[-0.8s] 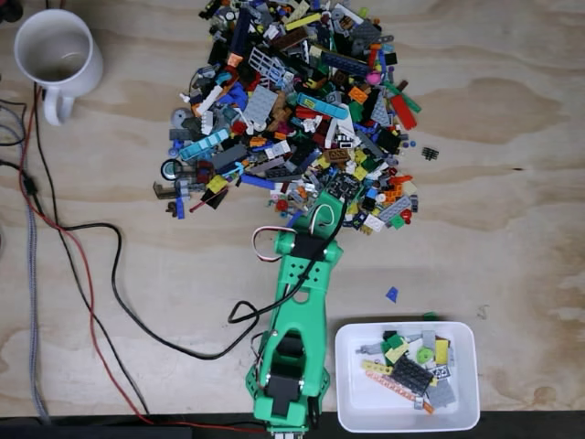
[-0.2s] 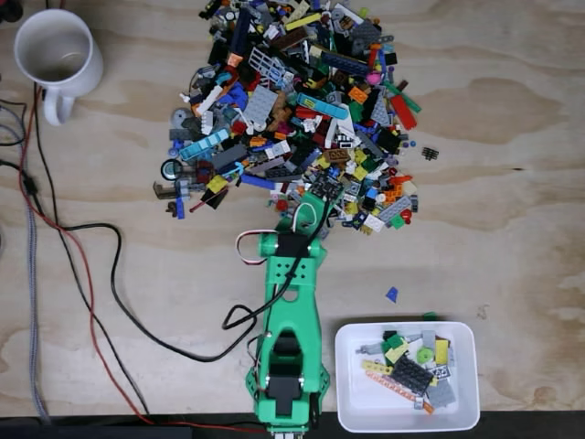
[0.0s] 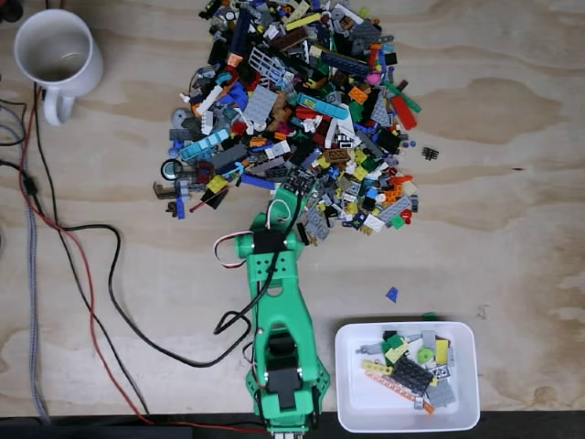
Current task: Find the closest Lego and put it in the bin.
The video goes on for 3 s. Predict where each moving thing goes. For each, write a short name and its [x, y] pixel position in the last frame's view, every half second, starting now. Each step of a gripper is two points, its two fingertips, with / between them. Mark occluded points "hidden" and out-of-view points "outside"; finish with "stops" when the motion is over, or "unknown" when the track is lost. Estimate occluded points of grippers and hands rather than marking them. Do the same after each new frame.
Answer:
gripper: [270, 241]/[275, 246] [257, 235]/[262, 240] [255, 235]/[257, 238] [269, 220]/[271, 223] [376, 276]/[377, 280] [404, 358]/[404, 362] [406, 311]/[409, 329]

